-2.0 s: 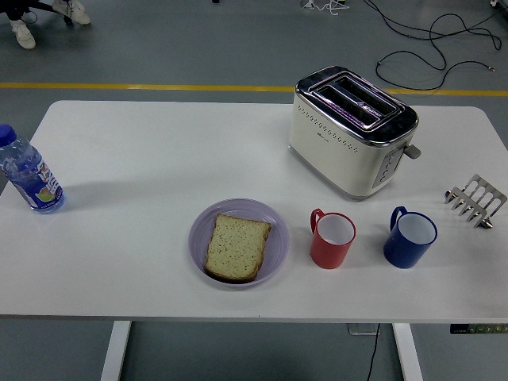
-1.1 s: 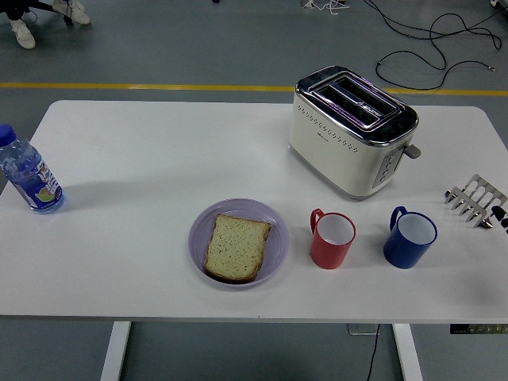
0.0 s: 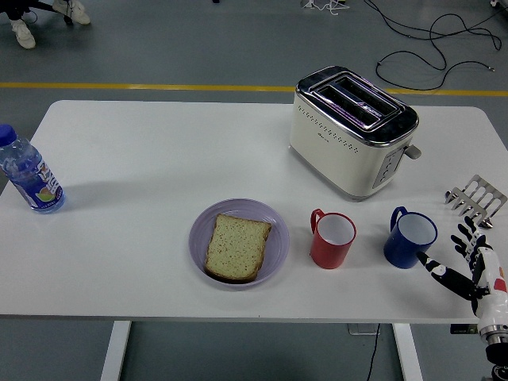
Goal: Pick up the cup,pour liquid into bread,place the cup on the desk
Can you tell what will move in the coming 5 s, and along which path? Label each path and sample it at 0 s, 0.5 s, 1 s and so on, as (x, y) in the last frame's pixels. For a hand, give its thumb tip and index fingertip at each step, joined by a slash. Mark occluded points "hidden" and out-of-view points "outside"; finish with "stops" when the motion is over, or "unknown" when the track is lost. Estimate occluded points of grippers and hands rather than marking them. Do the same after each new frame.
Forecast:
blue mug: (410, 239) (410, 239) (410, 239) (410, 239) (410, 239) (411, 238) (413, 236) (415, 234) (415, 234) (417, 235) (429, 203)
five-fingered robot hand: (418, 253)/(466, 217) (414, 251)/(460, 212) (396, 251)/(441, 214) (390, 246)/(434, 210) (389, 243)/(434, 210) (387, 239)/(432, 207) (389, 234)/(432, 204) (392, 232)/(428, 206) (395, 227)/(426, 212) (396, 228)/(428, 215) (407, 197)/(444, 181)

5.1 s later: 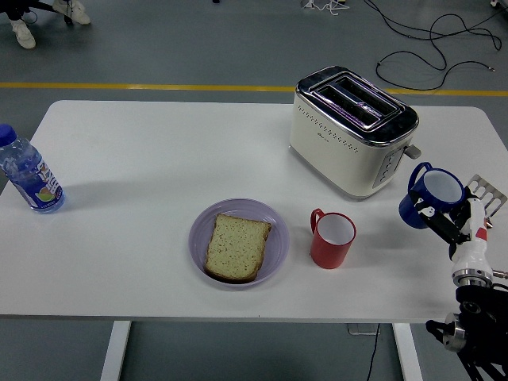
blue mug: (431, 197) (436, 173) (430, 157) (422, 151) (417, 149) (410, 152) (399, 156) (394, 156) (392, 156) (393, 155) (387, 156)
five-fingered robot hand: (410, 191)/(447, 174) (413, 167)/(452, 148) (405, 154)/(446, 131) (396, 148)/(438, 124) (390, 148)/(433, 122) (383, 151)/(424, 123) (373, 156)/(412, 126) (367, 158)/(406, 126) (365, 158)/(404, 125) (365, 159)/(404, 124) (359, 161)/(396, 124)

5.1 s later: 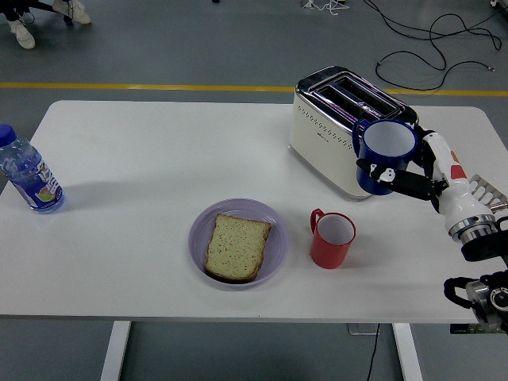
blue mug: (386, 156) (350, 151) (310, 154) (287, 165) (277, 175) (267, 173) (267, 166) (298, 148) (355, 138) (415, 147) (431, 178)
five-fingered robot hand: (357, 162)/(395, 124) (325, 175)/(354, 123) (292, 178)/(304, 126) (278, 188)/(273, 140) (276, 197)/(255, 157) (268, 194)/(242, 157) (260, 191)/(246, 145) (280, 169)/(294, 117) (332, 147)/(361, 105) (391, 148)/(428, 120) (408, 178)/(446, 154)

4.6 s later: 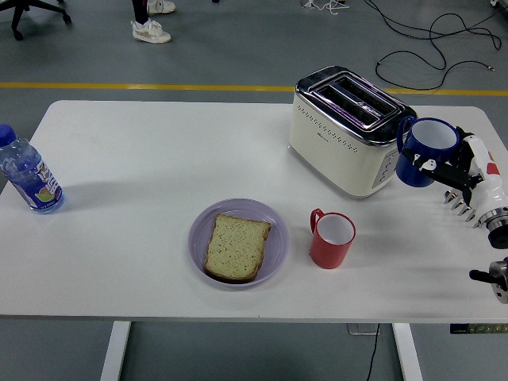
blue mug: (427, 152) (433, 184) (427, 205) (428, 220) (424, 233) (422, 237) stops
five-fingered robot hand: (402, 151)/(441, 126) (409, 185)/(447, 161) (403, 207)/(442, 183) (404, 221)/(443, 199) (401, 232)/(439, 211) (399, 236)/(435, 215) (398, 238)/(434, 216) (399, 235)/(435, 206) (397, 241)/(433, 203) (396, 245)/(433, 201) (397, 237)/(434, 189)

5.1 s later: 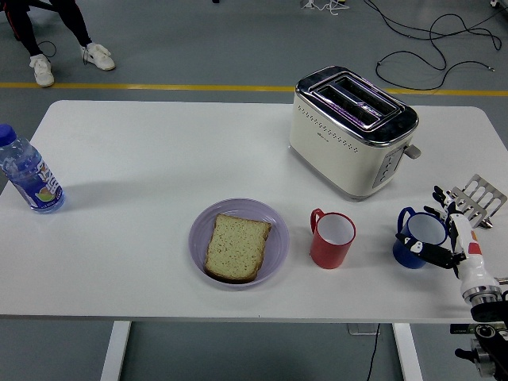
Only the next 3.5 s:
five-fingered robot hand: (397, 235)/(435, 187) (405, 205)/(452, 149) (458, 163)/(501, 134) (463, 179)/(495, 154) (465, 182)/(499, 158) (466, 185)/(502, 162) (468, 186)/(503, 164) (475, 181)/(506, 160)

